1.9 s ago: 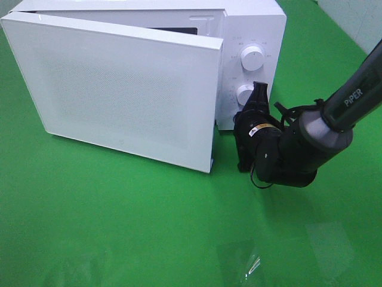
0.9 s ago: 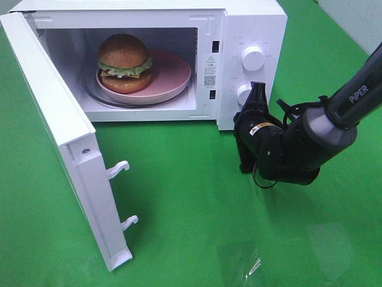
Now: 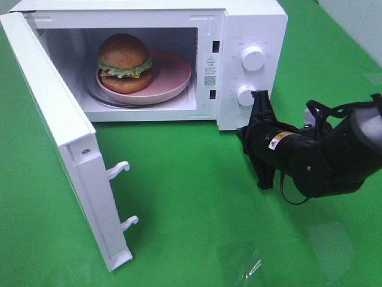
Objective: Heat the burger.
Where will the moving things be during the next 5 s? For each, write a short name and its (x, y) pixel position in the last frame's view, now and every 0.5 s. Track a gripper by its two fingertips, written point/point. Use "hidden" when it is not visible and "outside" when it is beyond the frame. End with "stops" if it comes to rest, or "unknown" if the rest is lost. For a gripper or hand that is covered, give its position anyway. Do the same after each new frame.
right gripper: (238, 130)/(239, 135) (249, 140)/(251, 145) (254, 152)/(256, 156) (257, 160)/(261, 165) (261, 160)/(264, 166) (267, 156)/(272, 163) (277, 149)/(284, 154) (288, 142)/(295, 146) (291, 141)/(297, 143) (294, 143)/(299, 146) (283, 136)/(287, 140)

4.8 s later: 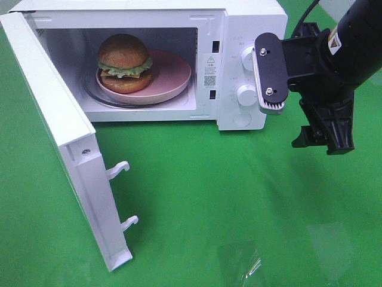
right gripper: (292, 143)/(297, 146) (269, 127)/(273, 131) (242, 110)/(249, 123) (213, 95)/(223, 123) (189, 85)/(198, 120) (172, 81)/(180, 118) (160, 79)/(167, 114) (152, 79)/(157, 112) (147, 83)/(150, 115) (146, 85)/(148, 115) (148, 85)/(150, 112)

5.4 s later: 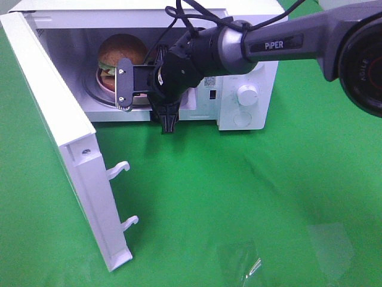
burger: (125, 63) (127, 63) (135, 61) (125, 61) (126, 69) (127, 77) (129, 85) (136, 93) (143, 100) (152, 108) (172, 119)
pink plate: (144, 77) (145, 76) (147, 77) (141, 77) (140, 77) (140, 78) (141, 79) (148, 87) (155, 95) (164, 103) (183, 114)
right gripper: (149, 85)/(152, 110) (151, 90)/(153, 100) (155, 85)/(156, 91) (152, 74)/(154, 82) (154, 72)/(157, 79) (156, 70)/(159, 77) (159, 69)/(162, 75) (166, 72)/(170, 78) (173, 75)/(177, 82) (183, 79)/(187, 86) (204, 89)/(208, 96)

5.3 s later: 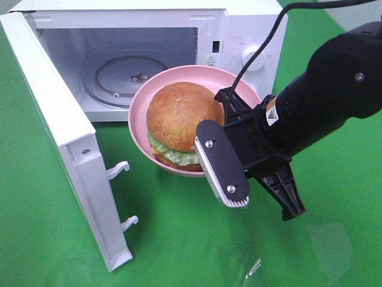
burger: (185, 126) (215, 137) (249, 148) (295, 137) (343, 128) (367, 135) (379, 151) hidden hidden hidden hidden
pink plate: (196, 121) (225, 133) (261, 144) (310, 137) (359, 134) (375, 143) (380, 157) (380, 169) hidden hidden hidden
right gripper: (218, 95)/(223, 102) (251, 106)/(256, 113) (292, 117)/(297, 124) (341, 110)/(346, 117) outside outside outside outside outside outside outside

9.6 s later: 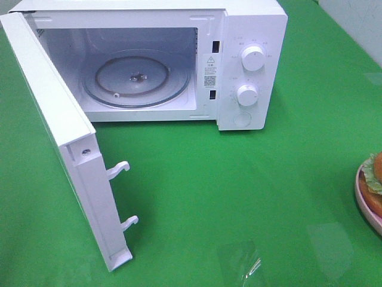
white microwave door: (68, 135) (68, 135) (68, 135) (68, 135) (72, 133) (86, 119) (106, 95) (123, 76) stops
left gripper: outside outside outside outside outside (51, 84)/(52, 92) (88, 67)/(89, 74) (123, 53)/(124, 60) (152, 53)/(153, 61) (180, 54)/(181, 61) (179, 96)/(186, 102)

